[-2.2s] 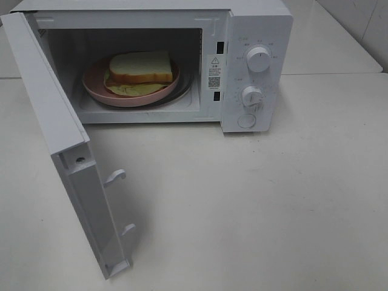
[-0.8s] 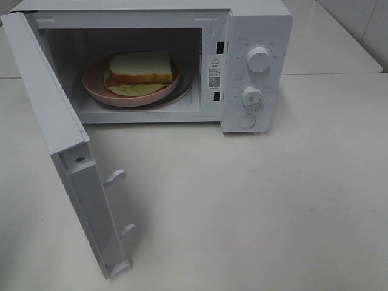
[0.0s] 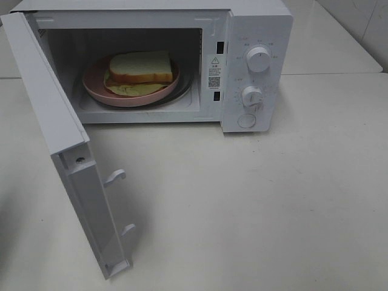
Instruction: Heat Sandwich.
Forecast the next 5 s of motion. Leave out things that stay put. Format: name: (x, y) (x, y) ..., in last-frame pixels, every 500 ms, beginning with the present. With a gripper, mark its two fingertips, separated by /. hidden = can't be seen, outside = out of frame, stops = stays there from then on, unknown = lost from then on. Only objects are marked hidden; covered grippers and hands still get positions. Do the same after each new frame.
white microwave door: (65, 141) (65, 141) (65, 141) (78, 137) (95, 116) (112, 95) (125, 78) (125, 75) stops
left gripper: outside outside outside (40, 110)/(42, 117) (81, 93)/(84, 100) (123, 76)/(125, 84) (164, 58)/(168, 65) (190, 55)/(193, 62) (197, 56)/(201, 62) (197, 56)/(201, 62) (190, 73)/(194, 79)

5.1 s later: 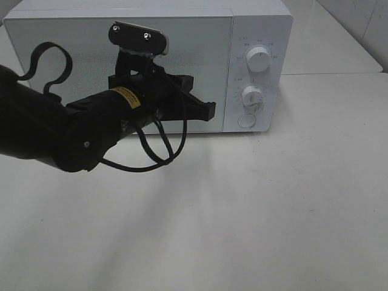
left gripper: (189, 78)/(193, 84) (184, 117)/(185, 125) (155, 157)/(154, 167) (104, 189)/(99, 200) outside outside outside outside outside outside outside

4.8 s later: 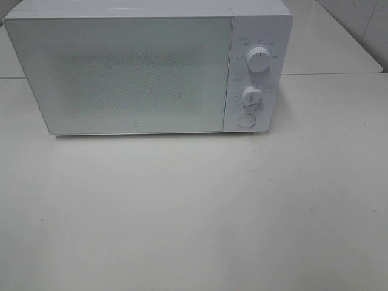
right gripper: outside outside outside outside outside outside (371, 23)/(387, 23) (364, 48)/(387, 49) (333, 74)/(366, 77) (289, 98)/(327, 102) (253, 110)/(292, 112)

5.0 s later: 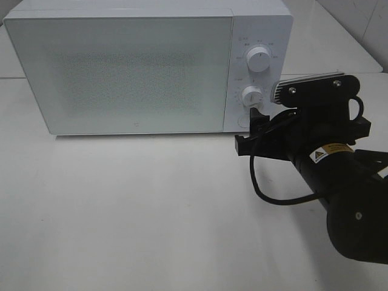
right gripper: (253, 110)/(292, 112) (253, 101)/(290, 103) (246, 97)/(281, 99) (239, 93)/(273, 95) (238, 93)/(267, 94) (241, 94)/(263, 95) (243, 95)/(261, 96) (244, 92)/(261, 99) (246, 89)/(259, 103) (250, 87)/(255, 105) (254, 87)/(251, 106)

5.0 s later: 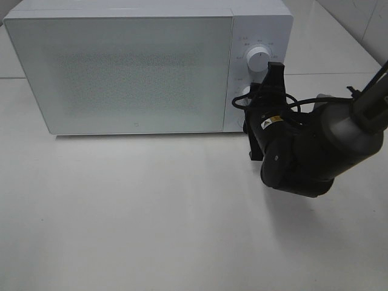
right gripper: (254, 87)/(251, 106) (256, 87)/(249, 105) (255, 87)/(250, 106) (256, 78)/(247, 116) (253, 73)/(247, 120) (243, 97)/(250, 130) (222, 136)/(237, 124) (234, 184)/(249, 159) (275, 224)/(294, 200) (359, 248)/(372, 237) outside

